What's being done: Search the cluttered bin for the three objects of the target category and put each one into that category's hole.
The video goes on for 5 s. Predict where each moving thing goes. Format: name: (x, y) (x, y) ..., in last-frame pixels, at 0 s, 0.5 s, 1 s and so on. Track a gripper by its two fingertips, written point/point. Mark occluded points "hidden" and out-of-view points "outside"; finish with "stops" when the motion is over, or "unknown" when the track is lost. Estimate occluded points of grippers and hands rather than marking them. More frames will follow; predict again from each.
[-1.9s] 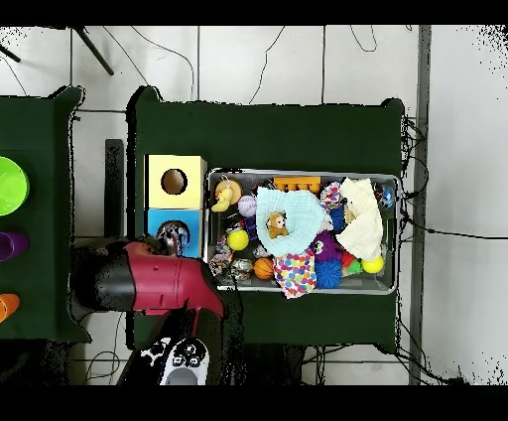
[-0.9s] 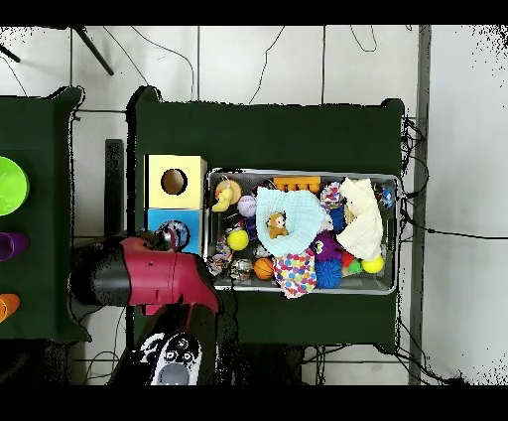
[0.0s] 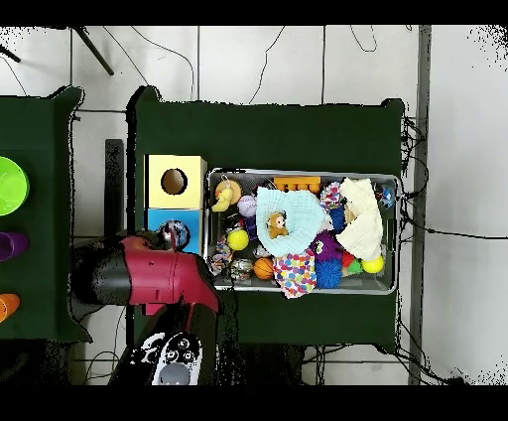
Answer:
gripper: (167, 230)/(167, 230) (159, 231)/(175, 228) (159, 231)/(175, 228) (165, 228)/(182, 225) (188, 214)/(206, 213) (215, 204)/(233, 204) (235, 205)/(253, 205) (242, 209)/(260, 209) (247, 208)/(264, 206) (249, 206)/(267, 204) (244, 205)/(261, 202)

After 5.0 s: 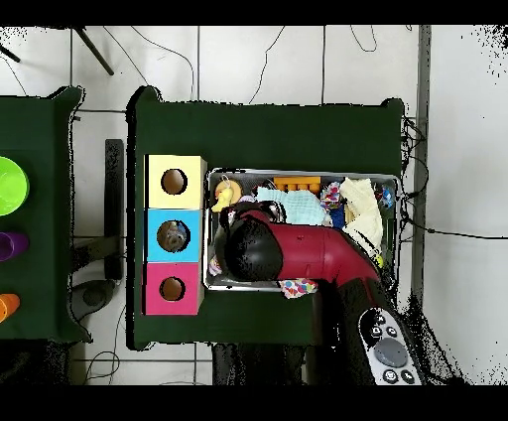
gripper: (244, 205)/(261, 202) (242, 203)/(260, 199) (247, 201)/(265, 198) (252, 203)/(270, 200) (254, 205)/(271, 201) (260, 207)/(277, 203) (267, 210)/(284, 206) (268, 215)/(285, 210) (271, 216)/(288, 210) (277, 210)/(293, 204) (283, 206)/(299, 199)

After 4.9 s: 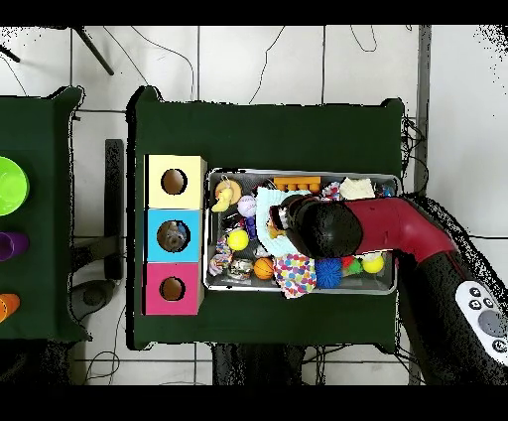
gripper: (282, 207)/(298, 201) (287, 201)/(303, 195) (289, 195)/(305, 187) (292, 192)/(308, 185) (299, 191)/(315, 184) (310, 187)/(326, 180) (317, 182)/(333, 174) (328, 172)/(344, 164) (340, 165)/(356, 158) (352, 163)/(368, 156) (356, 160)/(373, 154)

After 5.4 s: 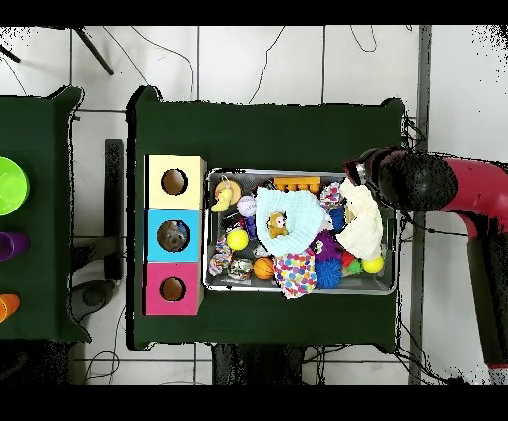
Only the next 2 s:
gripper: (354, 163)/(371, 156) (356, 164)/(373, 158) (361, 166)/(377, 159) (363, 167)/(379, 160) (368, 170)/(385, 163)

